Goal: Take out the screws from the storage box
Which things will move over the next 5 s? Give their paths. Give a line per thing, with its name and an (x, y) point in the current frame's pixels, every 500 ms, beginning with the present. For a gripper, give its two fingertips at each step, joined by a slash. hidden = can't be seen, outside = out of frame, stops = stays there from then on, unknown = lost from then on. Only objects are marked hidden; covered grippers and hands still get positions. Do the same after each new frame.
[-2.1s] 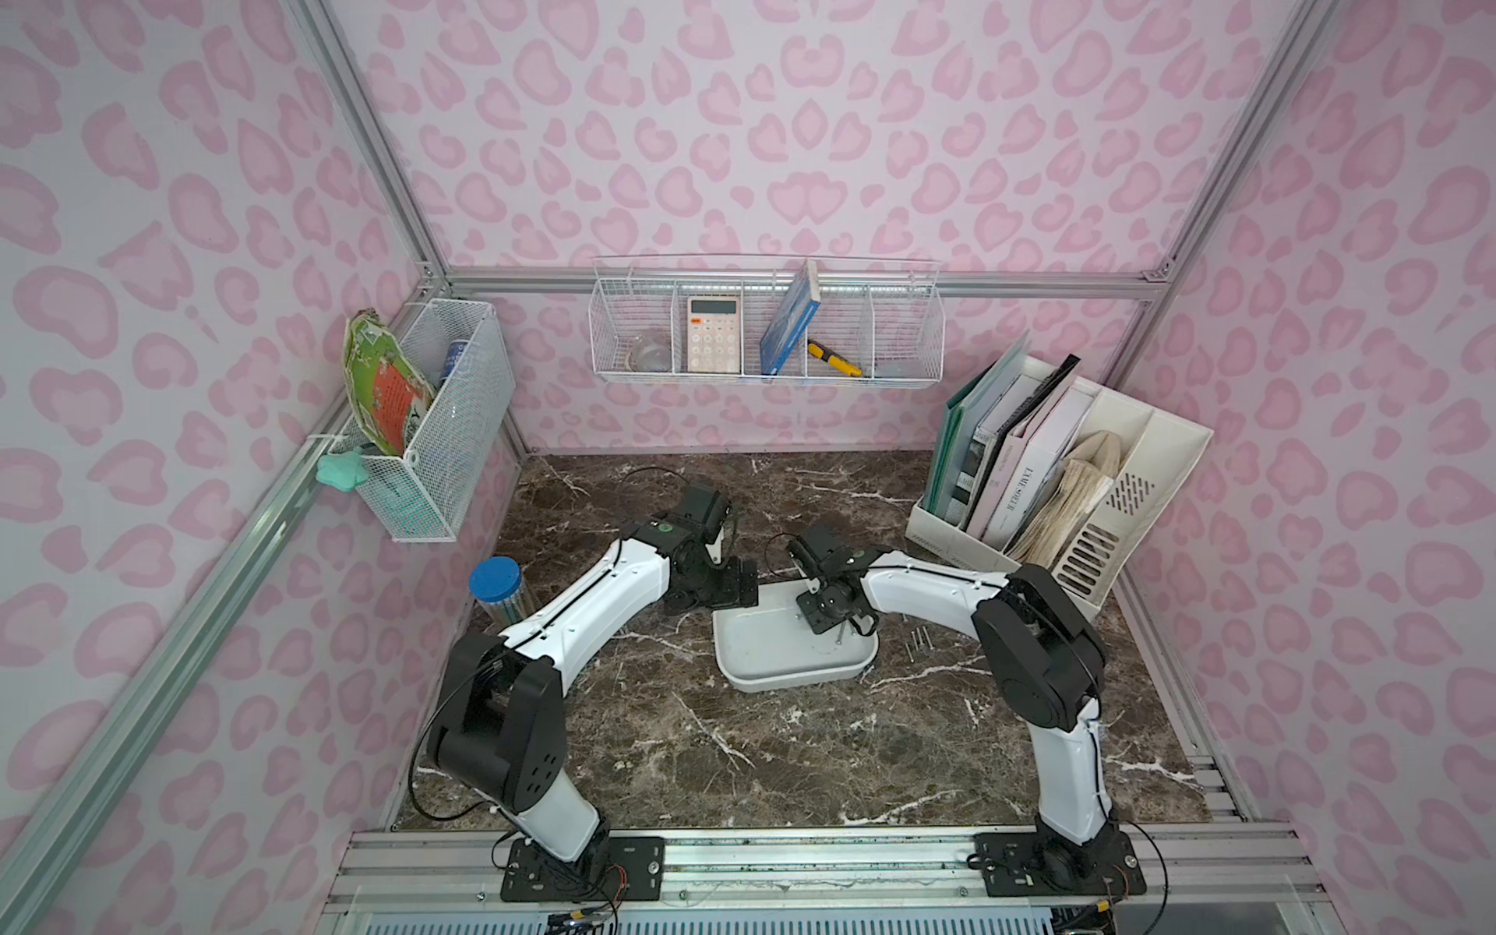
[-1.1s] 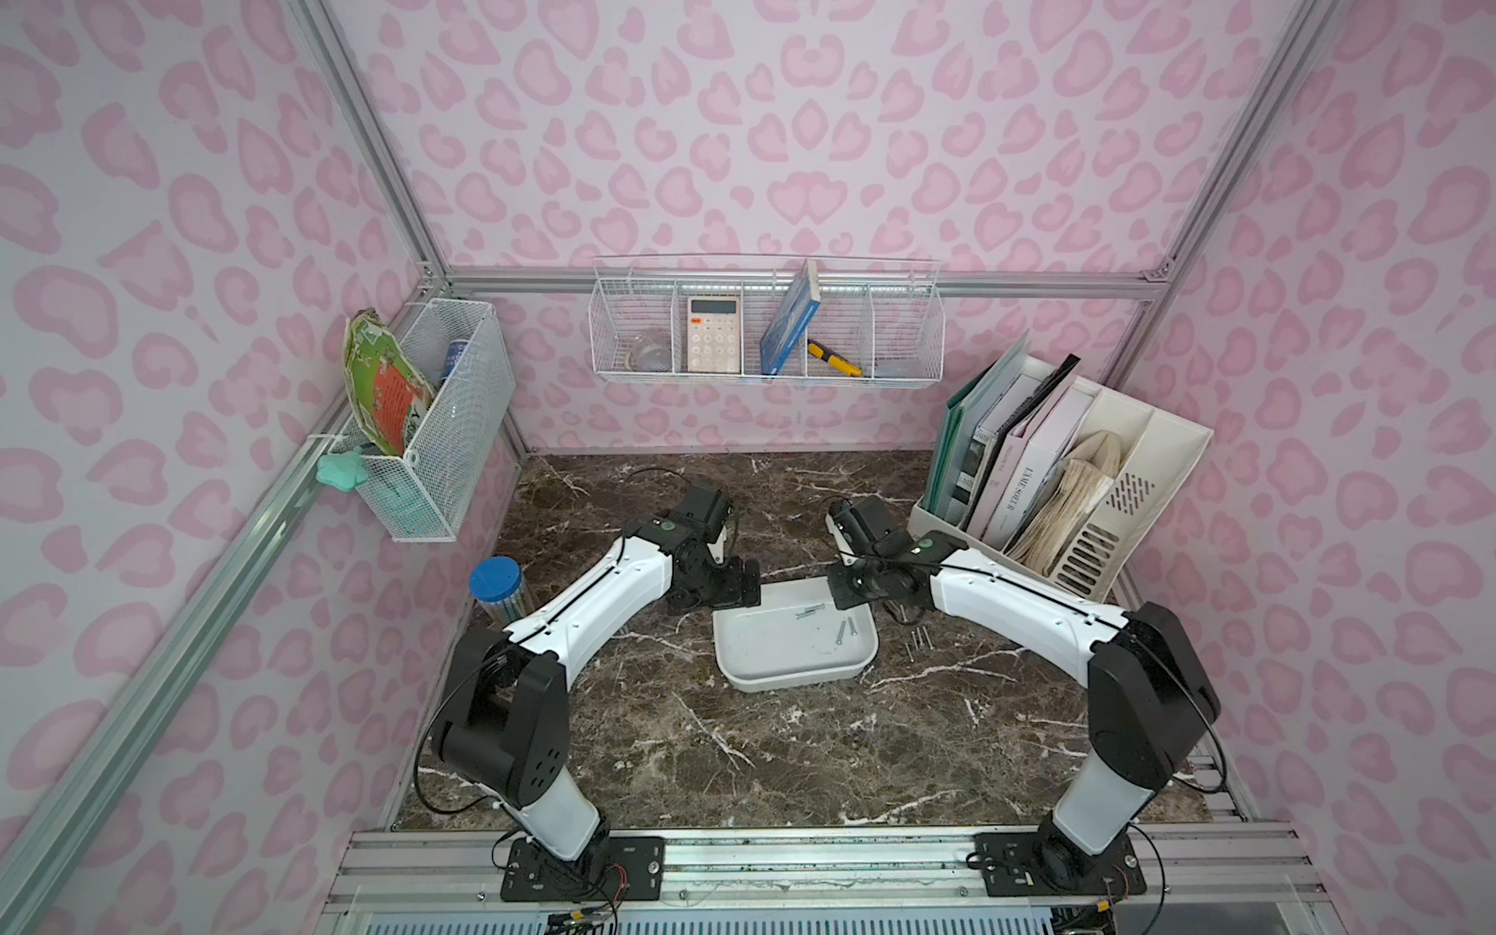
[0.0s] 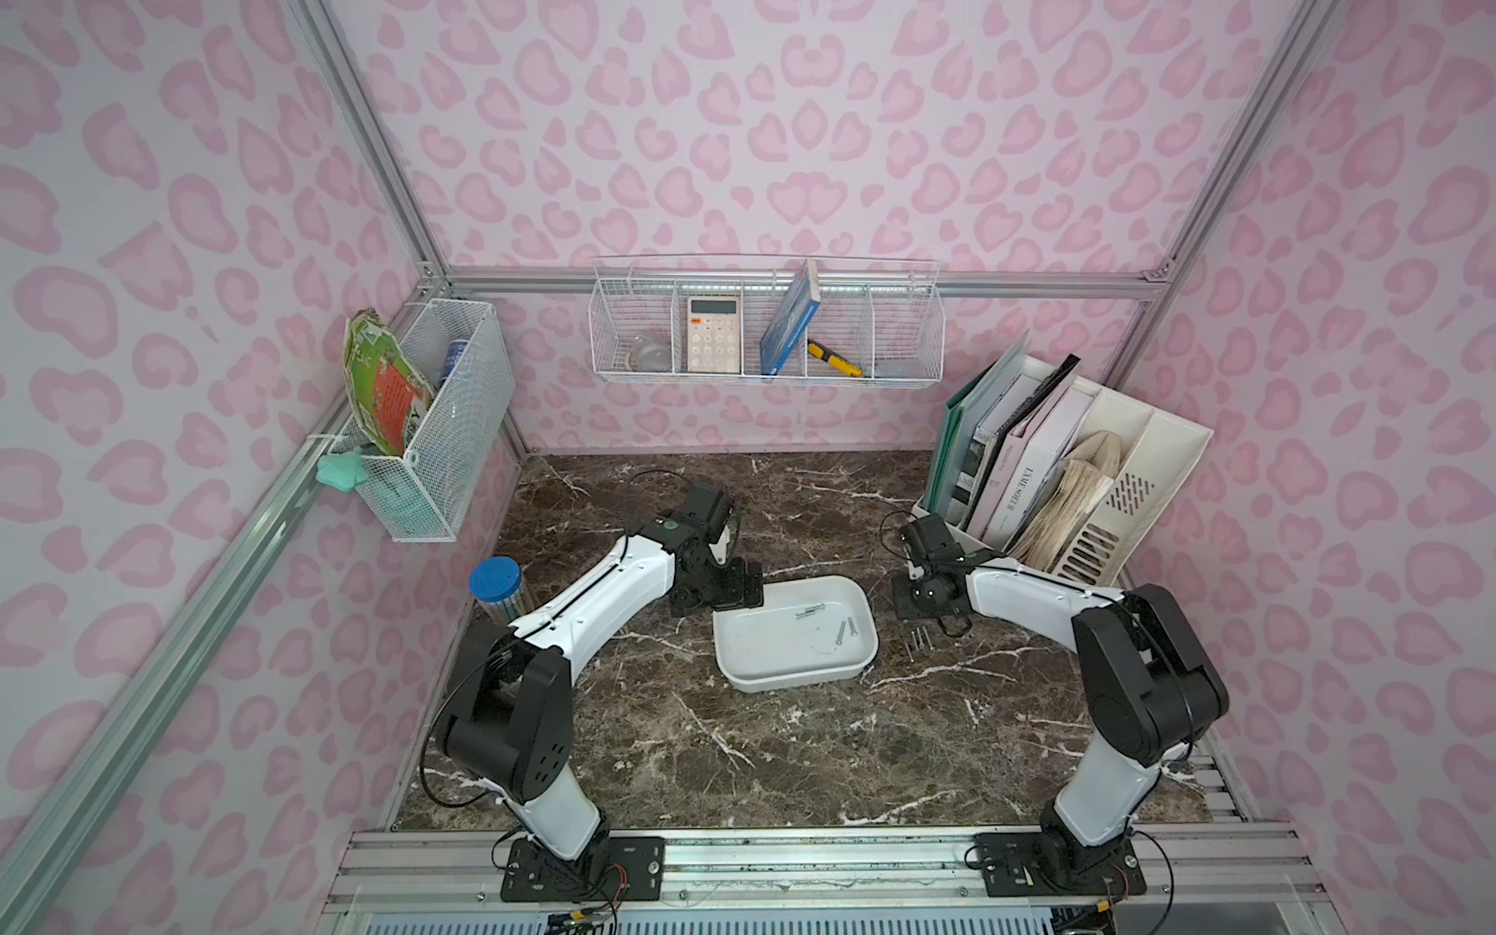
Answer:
robot's right gripper: (910, 601)/(913, 601) (911, 605)/(915, 604) (903, 590)/(917, 589) (856, 568)/(876, 563) (801, 610)/(821, 599) (798, 618)/(820, 610) stops

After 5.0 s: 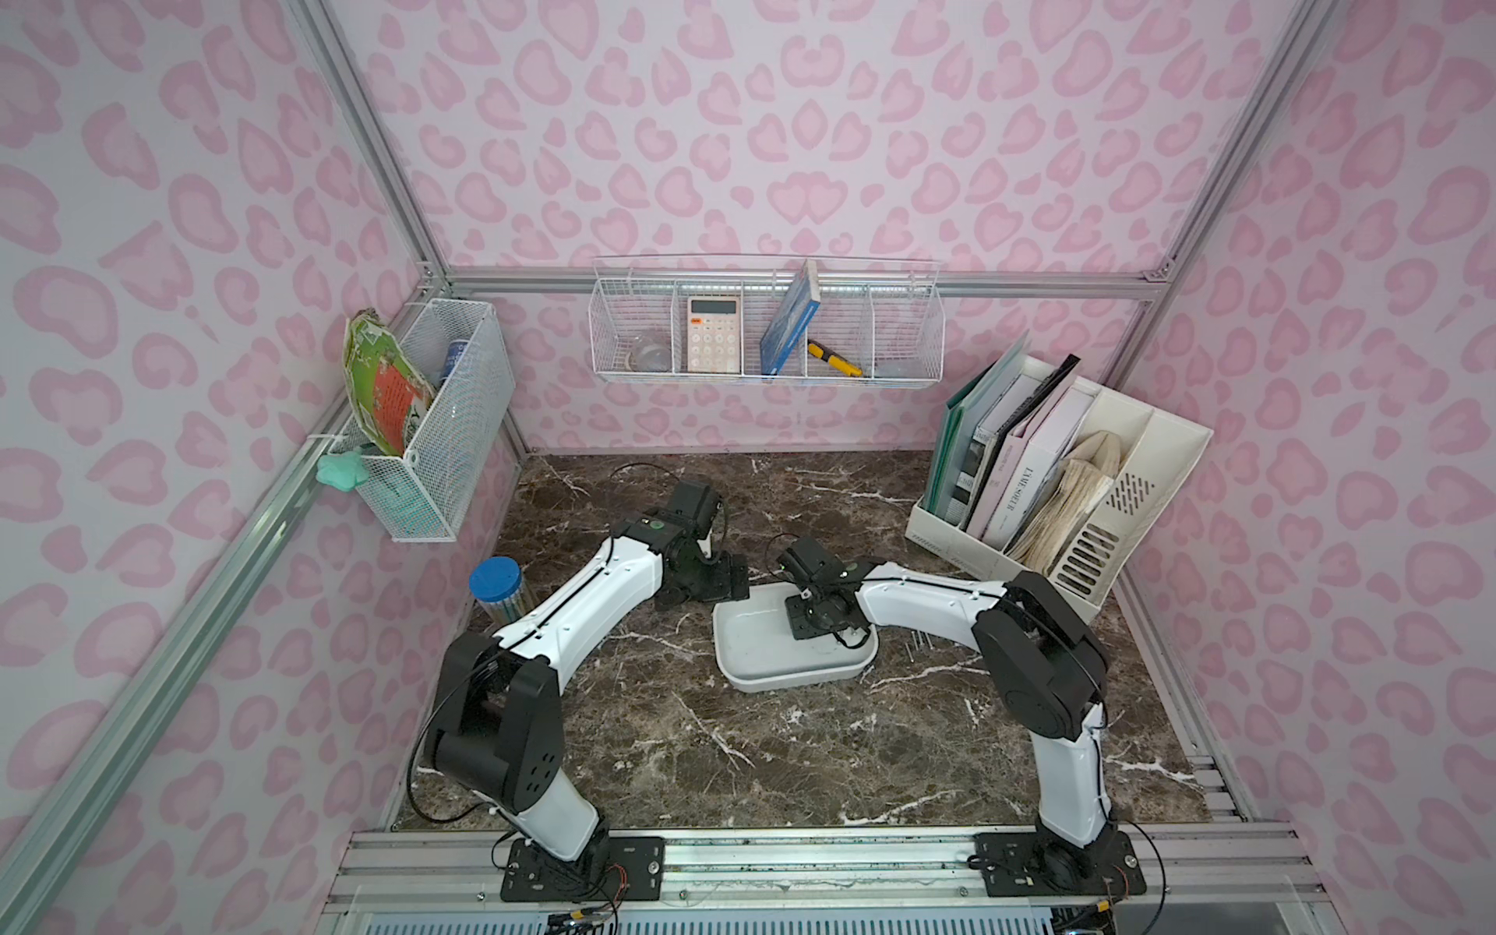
robot's left gripper: (693, 596)/(747, 587) (702, 599)/(756, 590) (709, 601)/(761, 592) (715, 601)/(766, 591) (724, 603)/(774, 592) (728, 606)/(778, 595) (732, 608)/(781, 599) (732, 610)/(782, 602) (729, 608)/(779, 600) (722, 602)/(773, 596) (693, 590)/(747, 585)
robot's right gripper: (799, 623)/(816, 619) (799, 612)/(815, 608) (802, 596)/(819, 593) (820, 584)/(838, 581) (875, 580)/(894, 579) (904, 581)/(922, 582) (896, 576)/(913, 575) (892, 580)/(911, 578) (882, 572)/(907, 568) (843, 556)/(871, 550) (806, 616)/(833, 607)

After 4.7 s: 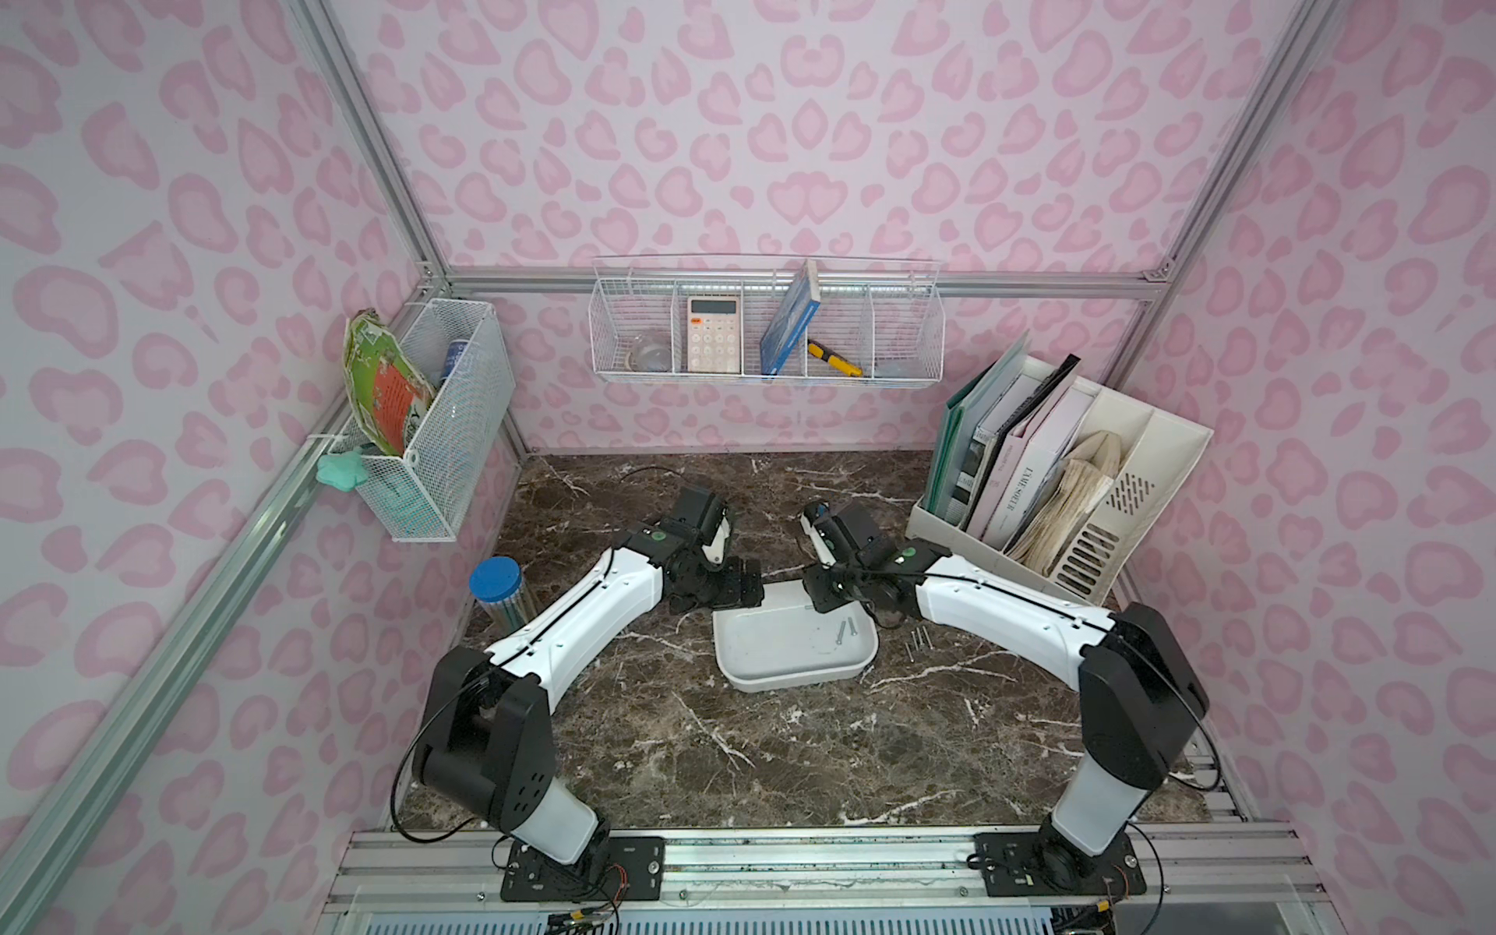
robot's right gripper: (806, 584)/(830, 574) (803, 621)/(832, 615) (804, 613)/(832, 610) (800, 605)/(824, 604) (802, 605)/(820, 604) (806, 608)/(823, 607) (802, 604)/(823, 602) (825, 606)/(841, 602) (833, 607)/(848, 603) (828, 610)/(837, 608) (824, 616)/(838, 614)

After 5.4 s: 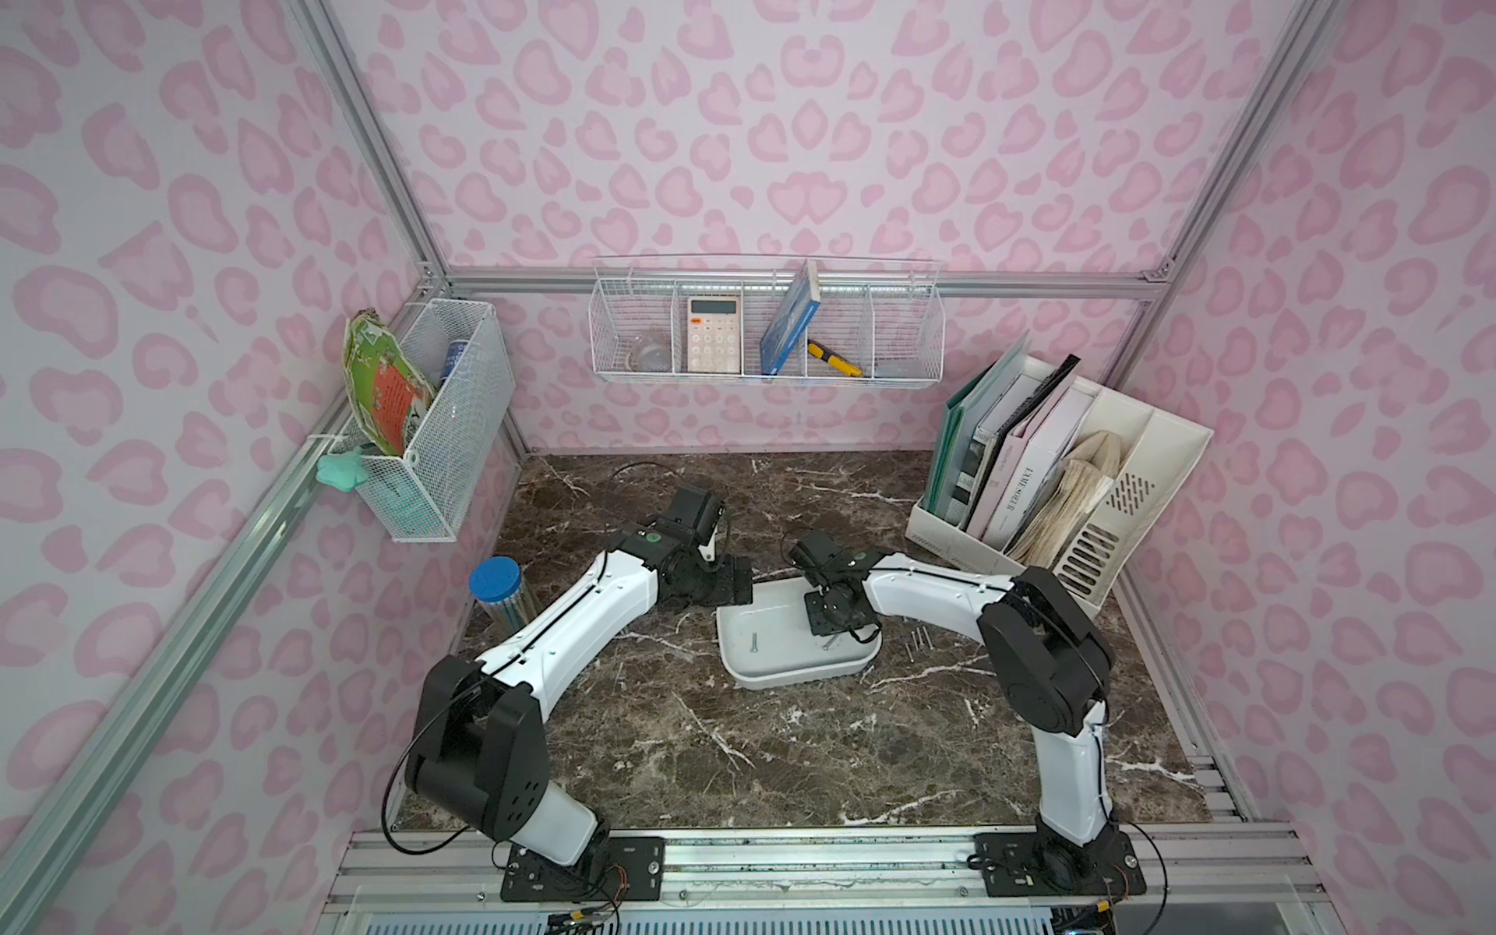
small silver screw: (755, 640) (755, 640) (755, 640) (755, 640) (755, 640) (755, 640) (755, 640) (755, 640) (755, 639) (748, 625) (741, 602)
robot's left gripper: (698, 593)/(752, 587) (698, 593)/(752, 587) (697, 593)/(752, 587) (714, 600)/(767, 595) (715, 601)/(768, 597) (707, 604)/(761, 601) (702, 599)/(756, 597) (693, 593)/(749, 591) (678, 588)/(735, 585) (674, 586)/(732, 583) (657, 578)/(715, 572)
robot's right gripper: (829, 623)/(840, 620) (831, 616)/(834, 616) (823, 607)/(825, 606) (829, 586)/(831, 586) (900, 587)/(902, 587) (913, 614)/(916, 614) (909, 617)/(916, 618) (885, 583)/(907, 583) (847, 575)/(874, 570) (844, 583)/(858, 579) (847, 591)/(850, 591)

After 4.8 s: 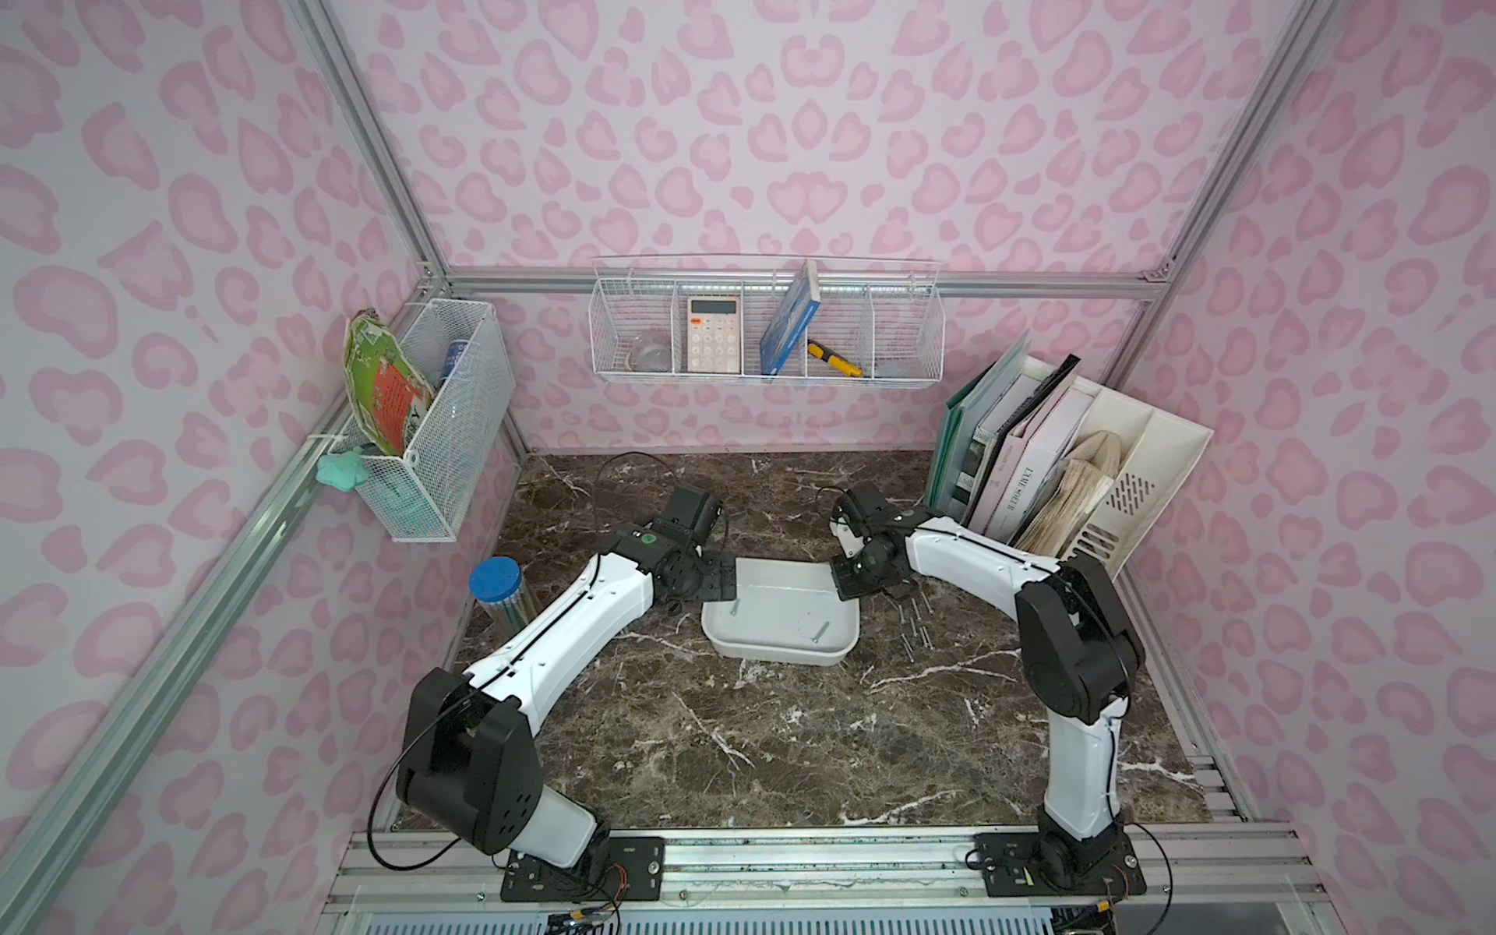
small silver screw: (736, 608) (750, 596) (784, 595) (812, 593) (814, 592) (816, 591) hidden hidden hidden hidden hidden
robot's right gripper: (846, 587)/(848, 587) (839, 598)/(842, 598) (836, 591)/(839, 591) (832, 585)/(836, 584) (830, 579)/(844, 576) (824, 558)/(842, 553) (813, 599)/(826, 597) (822, 608)/(835, 606) (824, 604)/(827, 603) (818, 596)/(821, 596) (812, 587)/(815, 587)

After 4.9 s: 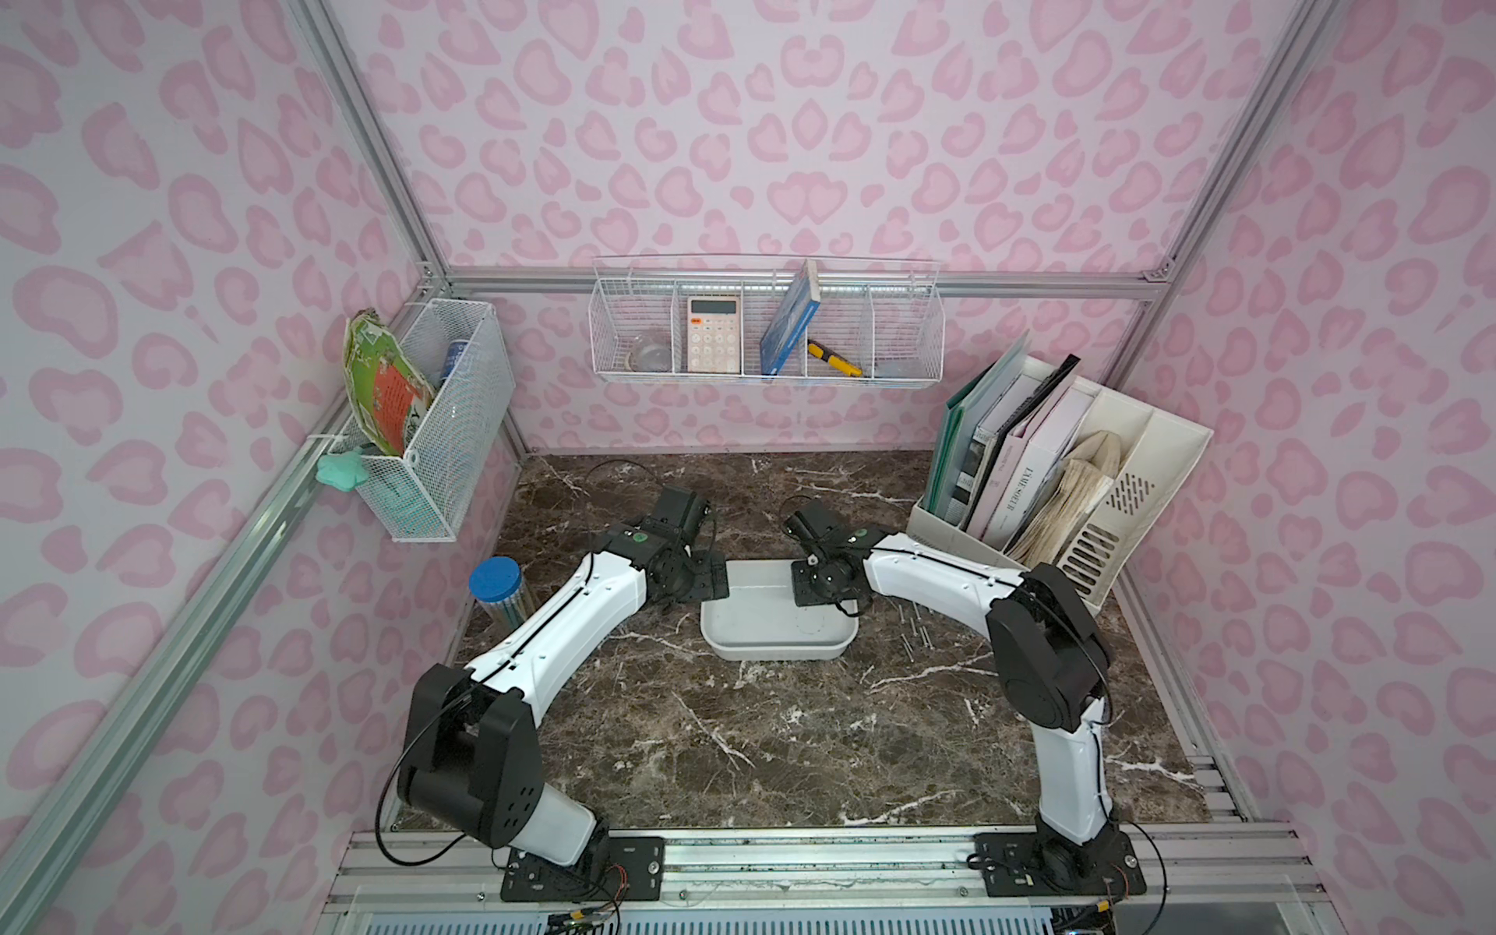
robot's left gripper: (663, 589)/(720, 580) (692, 598)/(746, 589) (682, 594)/(737, 586) (677, 591)/(733, 583) (671, 586)/(728, 579) (675, 587)/(732, 579) (669, 584)/(727, 575) (659, 584)/(718, 575) (655, 582)/(713, 571) stops
robot's right gripper: (811, 590)/(813, 590) (831, 568)/(834, 568) (901, 595)/(903, 595) (893, 608)/(895, 608) (871, 604)/(885, 604) (875, 593)/(893, 594) (871, 571)/(889, 573) (842, 562)/(861, 562) (807, 569)/(824, 566) (797, 582)/(810, 580) (796, 586)/(812, 584)

